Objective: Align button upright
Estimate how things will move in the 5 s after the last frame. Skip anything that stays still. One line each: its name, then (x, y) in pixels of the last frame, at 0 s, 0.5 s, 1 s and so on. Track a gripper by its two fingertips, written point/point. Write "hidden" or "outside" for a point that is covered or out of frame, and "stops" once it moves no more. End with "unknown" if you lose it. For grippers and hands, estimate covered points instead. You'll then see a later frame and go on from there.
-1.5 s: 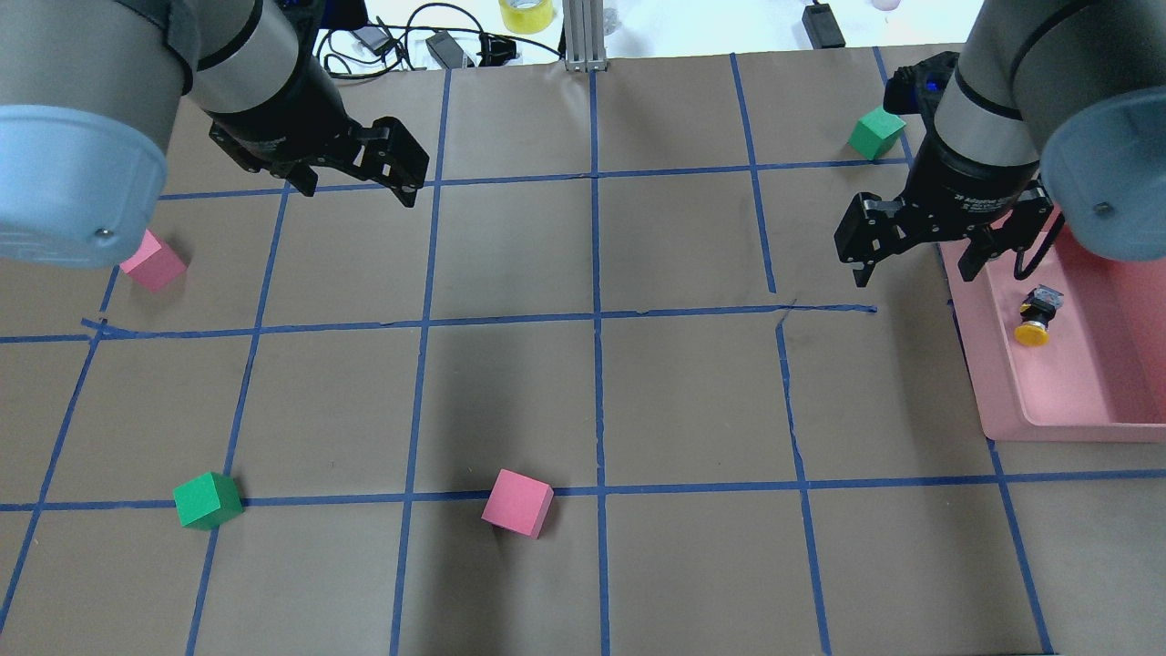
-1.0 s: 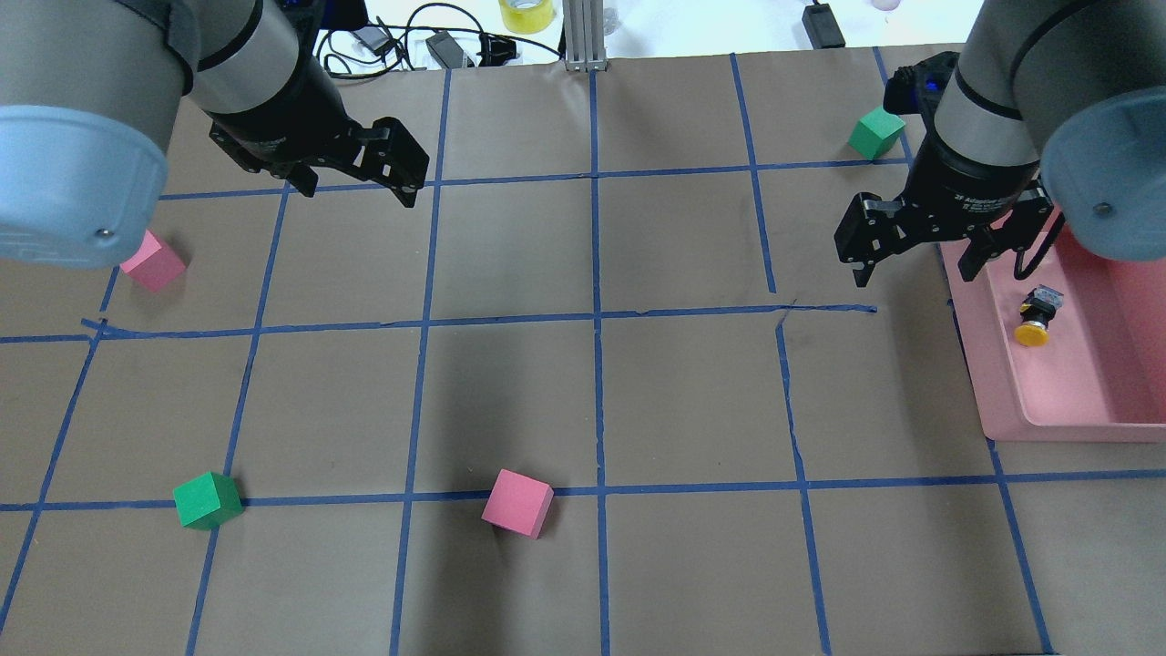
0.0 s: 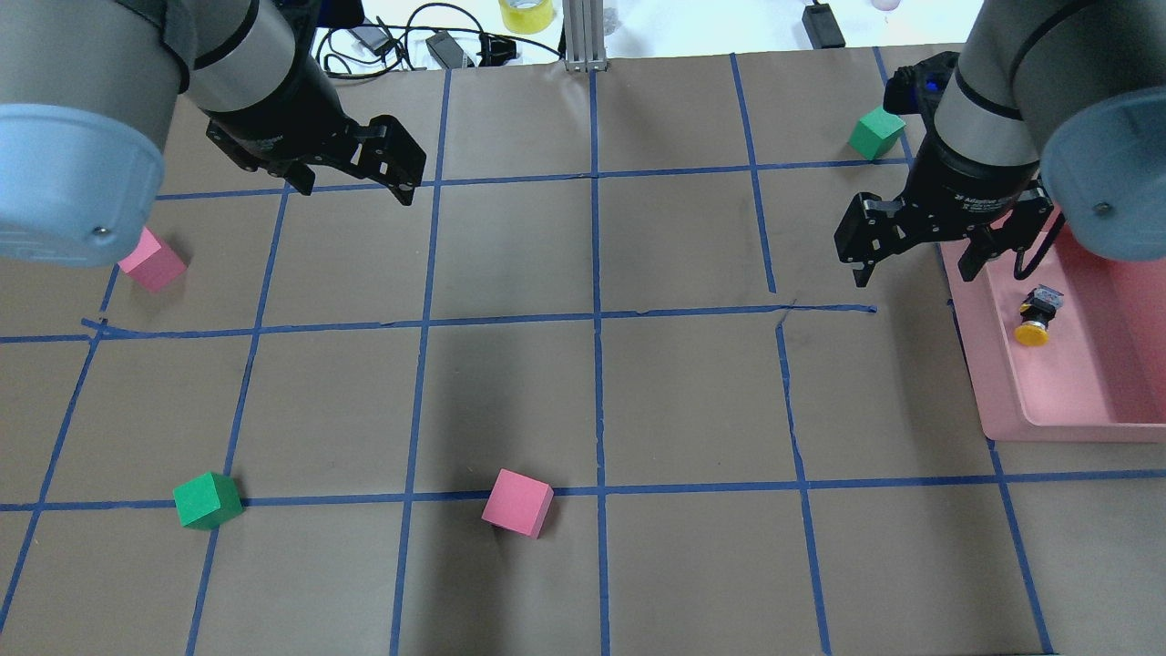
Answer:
robot's right gripper: (861, 279)/(959, 274) (862, 279)/(960, 274) (892, 251)/(990, 241) (1008, 234)/(1106, 227) (1049, 274)/(1124, 283) (1028, 289)/(1096, 298) (1019, 294)/(1085, 306) (1012, 296)/(1076, 309) (997, 303)/(1058, 317) (995, 315)/(1042, 326) (1018, 306)/(1047, 313)

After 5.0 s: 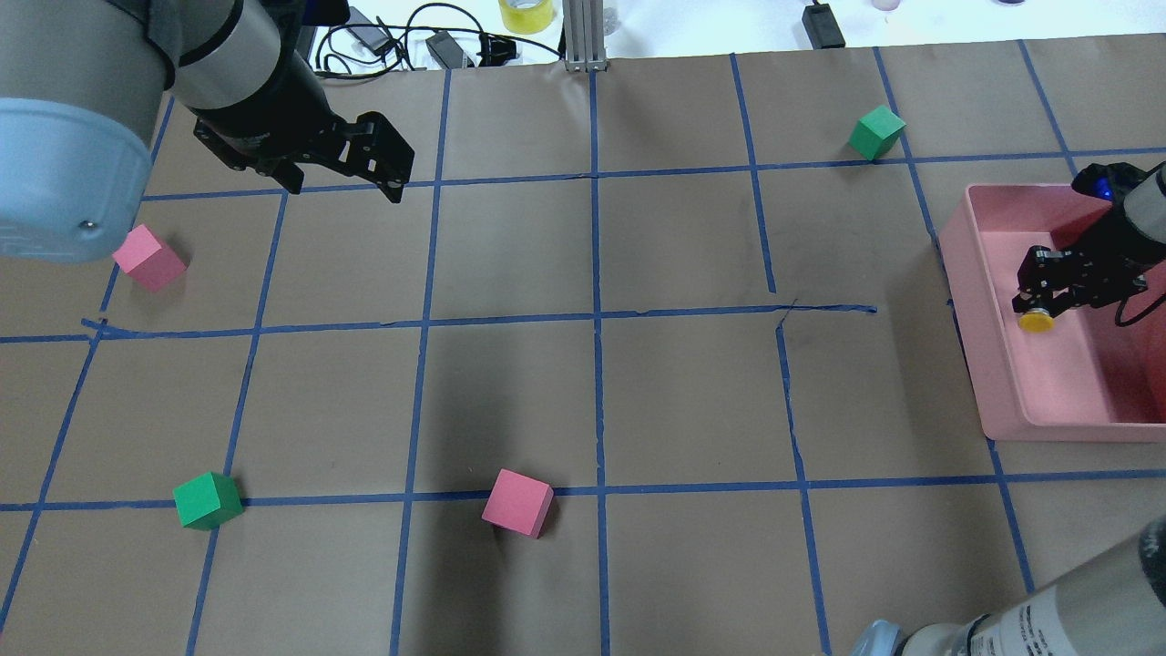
yellow-capped black push button: (1040, 306) (1052, 271) (1056, 237) (897, 219) (724, 232) (649, 254) (584, 272) stops
robot's left gripper: (303, 186)/(395, 193) (303, 186)/(395, 193) (303, 186)/(394, 193) (303, 186)/(394, 193) (303, 187)/(394, 193) (303, 187)/(394, 193) (303, 187)/(395, 193) (303, 176)/(395, 182) (321, 197)/(410, 201) (382, 261)/(462, 260) (447, 303)/(519, 299)
robot's right gripper: (1018, 306)/(1047, 313) (1047, 287)/(1079, 293) (1030, 237)/(1063, 240) (877, 217)/(910, 219) (702, 235)/(732, 237) (603, 266)/(630, 265) (574, 273)/(600, 271) (561, 276)/(594, 273) (558, 256)/(619, 247) (627, 220)/(695, 214) (717, 192)/(798, 189)

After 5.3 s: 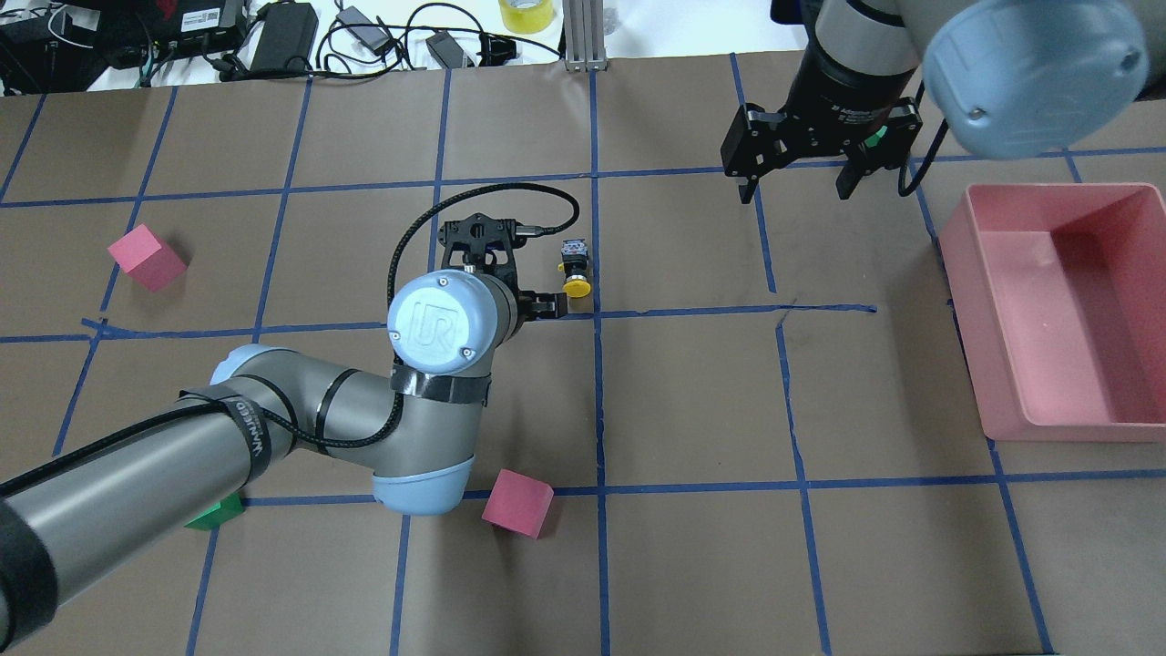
yellow-capped black push button: (576, 270) (576, 270) (576, 270) (576, 270) (577, 271) (580, 275) (588, 283) (595, 290) (599, 295) stops
robot's left gripper: (474, 304)/(541, 301) (504, 301)/(566, 300) (538, 289)/(598, 290) (549, 283)/(604, 285) (554, 285)/(602, 287) (566, 278)/(593, 279) (563, 260)/(590, 260) (577, 290)/(605, 284) (597, 311)/(622, 296) stops
robot's right gripper: (747, 196)/(836, 193) (789, 209)/(883, 207) stops

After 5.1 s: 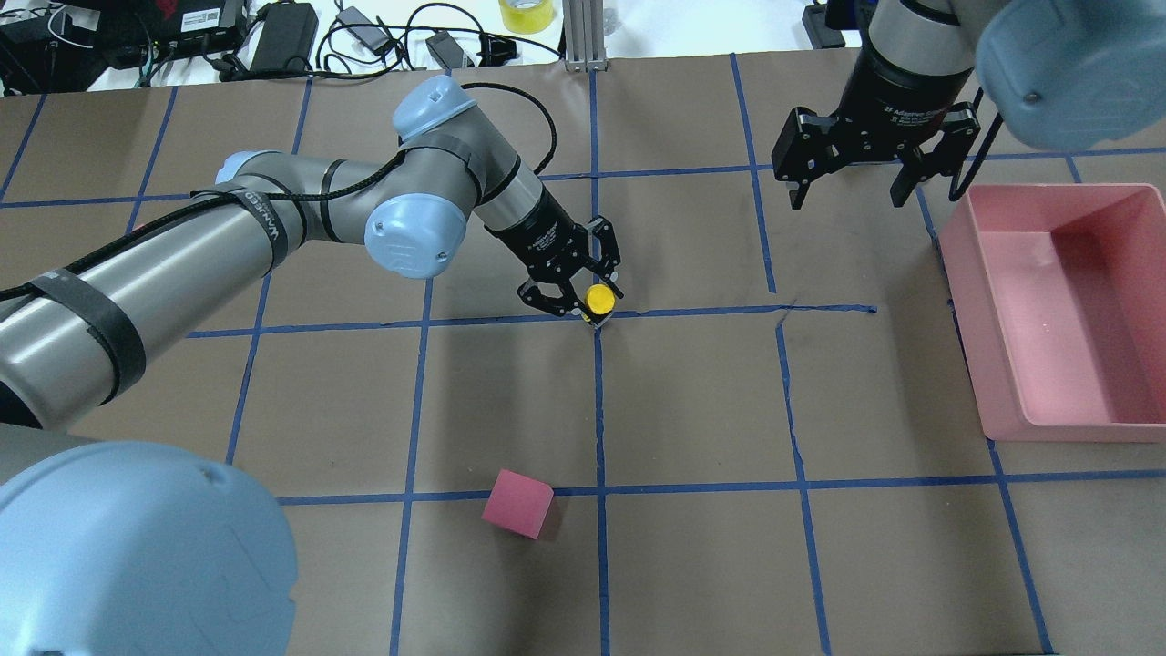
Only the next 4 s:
robot's left gripper: (595, 315)/(616, 295) (580, 317)/(625, 273) (534, 280)/(595, 239) (430, 248)/(516, 232) (347, 190)/(445, 197) (297, 195)/(392, 198) (252, 213)/(350, 211) stops

